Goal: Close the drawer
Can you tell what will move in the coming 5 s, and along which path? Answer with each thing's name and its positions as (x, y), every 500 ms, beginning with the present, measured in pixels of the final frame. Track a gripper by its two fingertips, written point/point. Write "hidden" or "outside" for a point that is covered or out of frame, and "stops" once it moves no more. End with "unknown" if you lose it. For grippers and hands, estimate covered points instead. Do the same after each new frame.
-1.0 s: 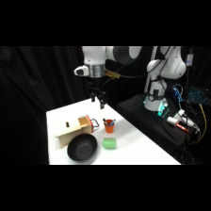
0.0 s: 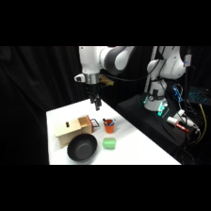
wooden drawer with red front and black handle: (84, 125) (84, 125) (84, 125) (84, 125) (84, 126) (81, 126) (78, 128) (74, 129) stops
black robot gripper: (92, 103)/(98, 110) (94, 109)/(99, 115) (96, 114)/(100, 121) (95, 119)/(99, 126) (91, 122)/(95, 129) (88, 123)/(92, 130) (85, 124)/(89, 132) (81, 125)/(86, 133) (81, 124)/(86, 131) (84, 113)/(91, 120) (85, 99)/(94, 105)

